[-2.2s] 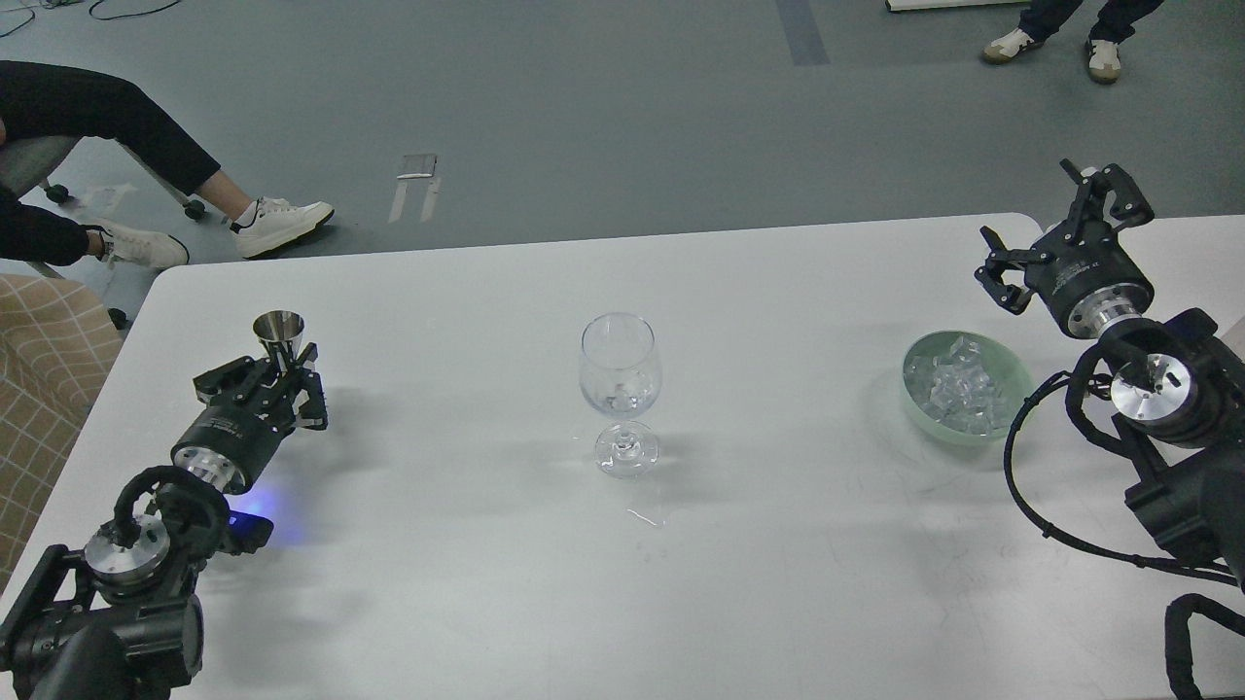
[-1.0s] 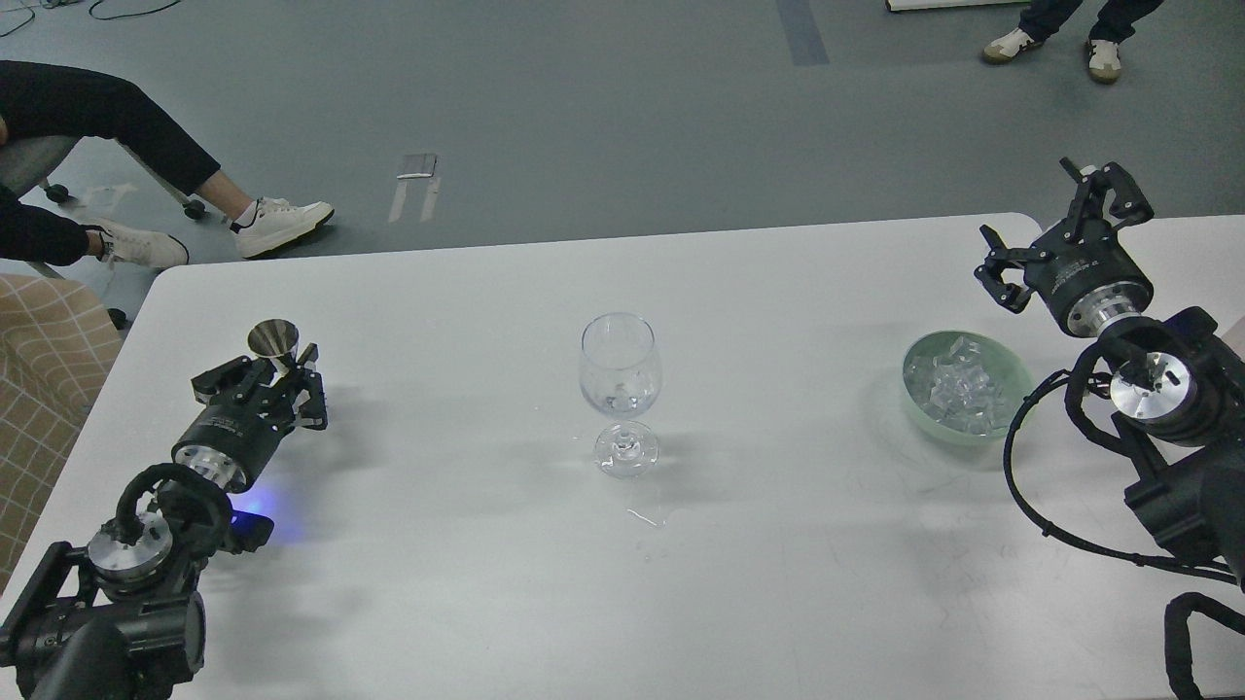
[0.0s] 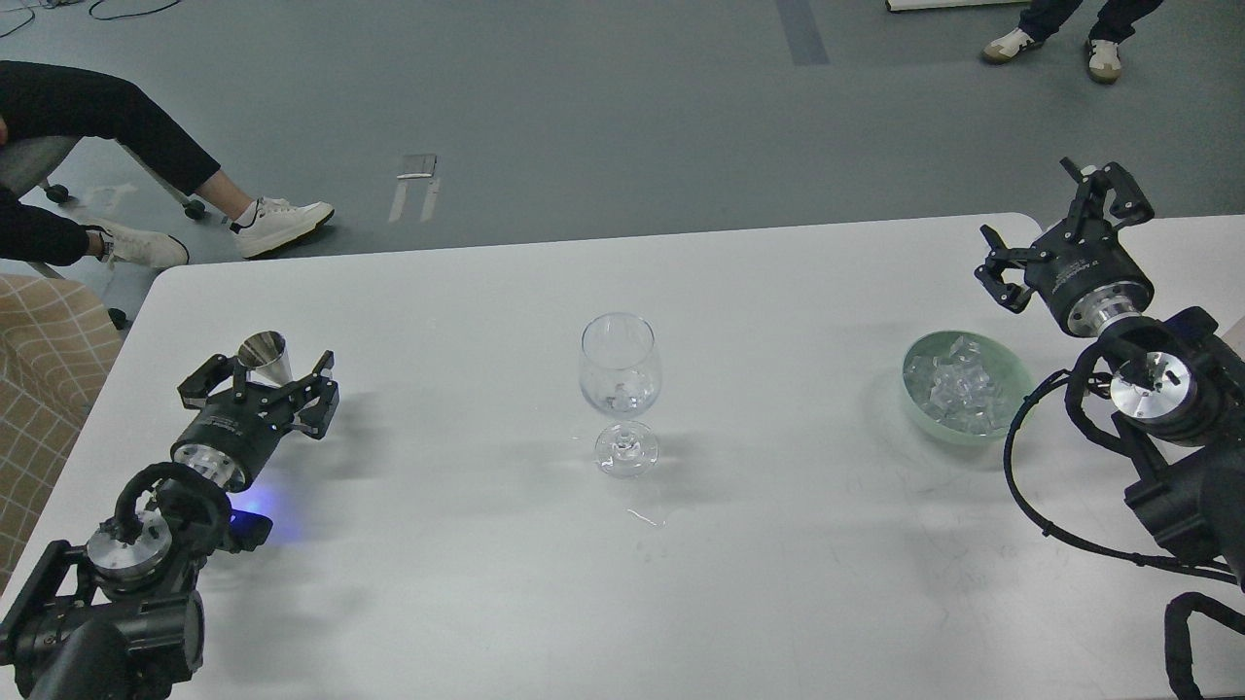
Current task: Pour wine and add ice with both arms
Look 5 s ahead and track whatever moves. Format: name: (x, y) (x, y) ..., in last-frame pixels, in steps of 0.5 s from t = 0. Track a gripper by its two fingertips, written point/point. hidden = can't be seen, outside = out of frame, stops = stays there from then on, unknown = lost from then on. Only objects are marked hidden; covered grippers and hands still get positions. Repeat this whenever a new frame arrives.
robot's left gripper: (265, 341)/(327, 355) (257, 340)/(334, 359) (229, 322)/(310, 342) (219, 301)/(302, 325) (203, 249)/(293, 281) (167, 183)/(263, 234) (127, 38)/(231, 104) outside/(234, 45) outside/(290, 67) (221, 7)/(308, 87) (225, 1)/(312, 83)
robot's right gripper: (1063, 168)/(989, 229) (1063, 170)/(989, 230) (1063, 168)/(989, 229) (1063, 169)/(989, 229) (1059, 155)/(983, 217) (1091, 102)/(1007, 170) (1103, 70)/(1014, 142) (1114, 44)/(1022, 121) outside/(1136, 91) outside/(1118, 57) (1058, 7)/(1124, 41)

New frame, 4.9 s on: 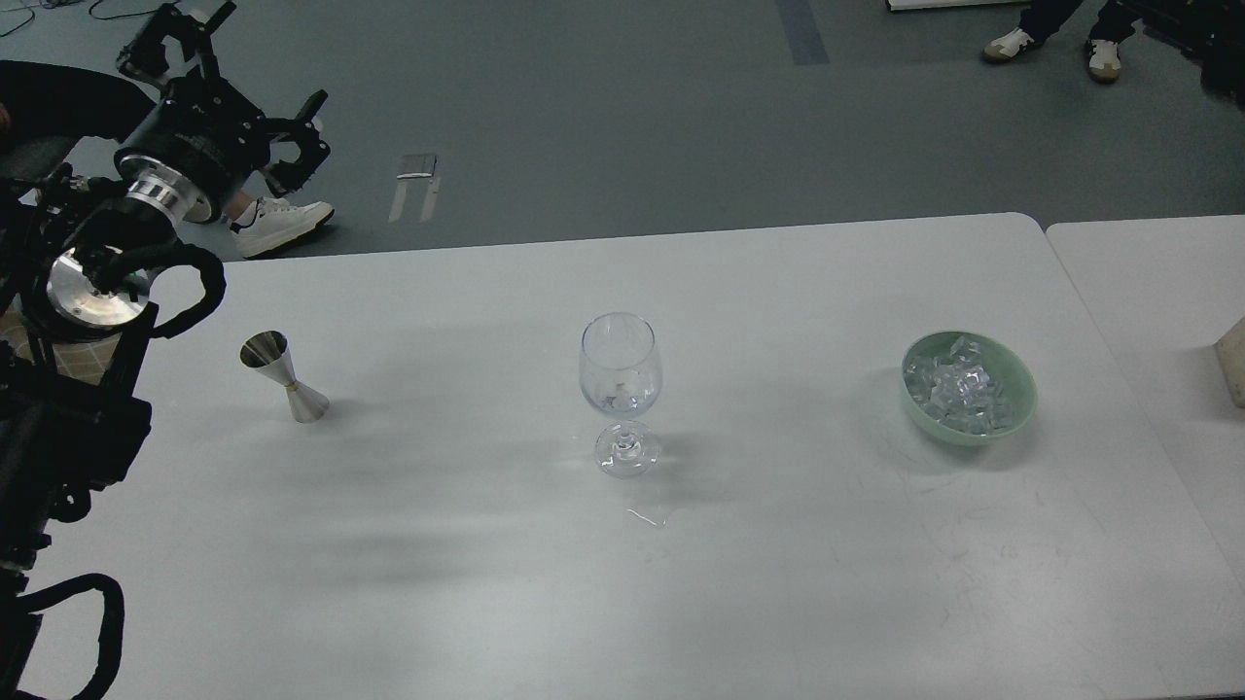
clear ice cube: (955, 397) (955, 397) (955, 397) (955, 397) (955, 397) (955, 397) (955, 397) (955, 397) (961, 395) (971, 389) (964, 362)
robot's left gripper: (229, 7)/(315, 87) (232, 11)/(313, 93) (243, 26)/(322, 106) (245, 46)/(322, 123) (241, 54)/(318, 129) (240, 62)/(317, 137) stops
robot's right gripper: outside/(1144, 28) (964, 150)/(1038, 150) (937, 311)/(1006, 292) (923, 368)/(991, 348) (930, 391)/(981, 373) (933, 395)/(982, 379) (942, 394)/(976, 383) (945, 395)/(971, 386) (953, 395)/(971, 390) (969, 389)/(985, 383) (961, 371)/(978, 365)

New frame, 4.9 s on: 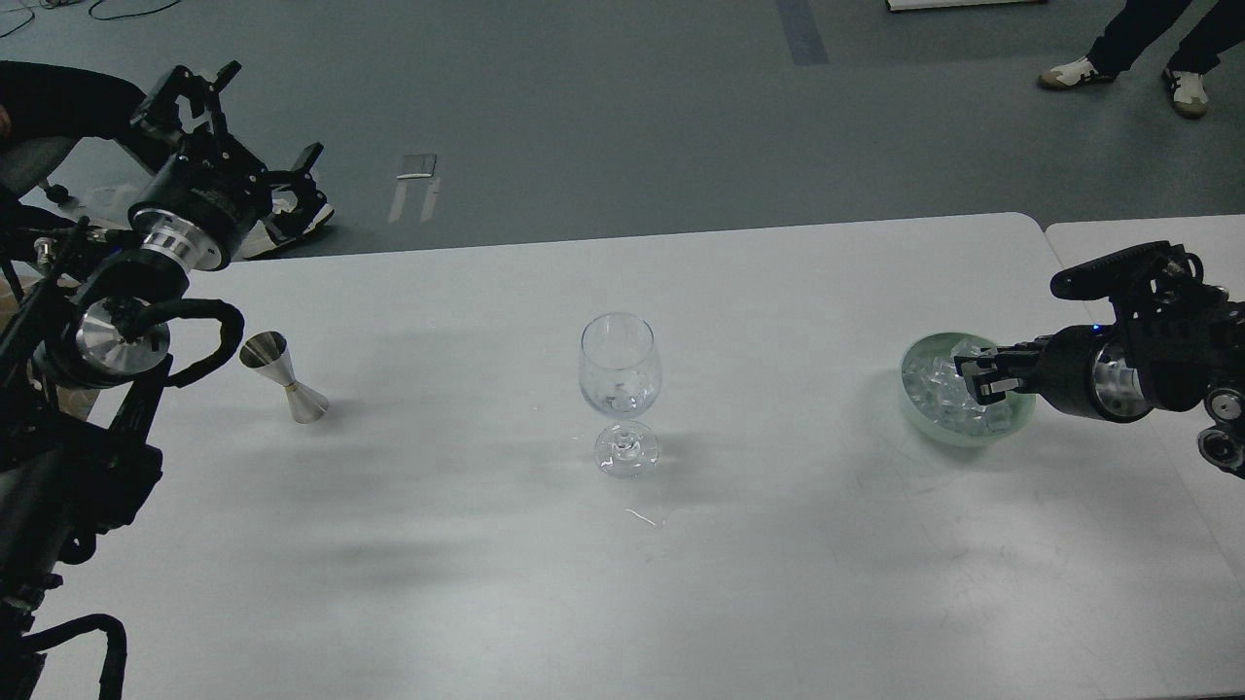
clear ice cube: (971, 369) (911, 296) (843, 226) (669, 199) (608, 256) (598, 293) (598, 305) (600, 320) (619, 391) stops
robot's left gripper: (234, 68)/(311, 141) (230, 65)/(307, 139) (229, 59)/(308, 134) (217, 54)/(296, 129) (215, 62)/(294, 137) (209, 60)/(289, 135) (208, 60)/(288, 134) (207, 59)/(287, 134) (207, 59)/(287, 134) (203, 57)/(283, 132) (190, 43)/(274, 120)
robot's right gripper: (963, 371)/(979, 366) (951, 308)/(968, 303) (830, 228)/(845, 222) (643, 207)/(658, 199) (581, 268)/(597, 260) (583, 298)/(598, 289) (576, 311)/(593, 302) (577, 325)/(597, 312) (576, 328)/(605, 309) (553, 291)/(627, 254) (626, 24)/(703, 43)

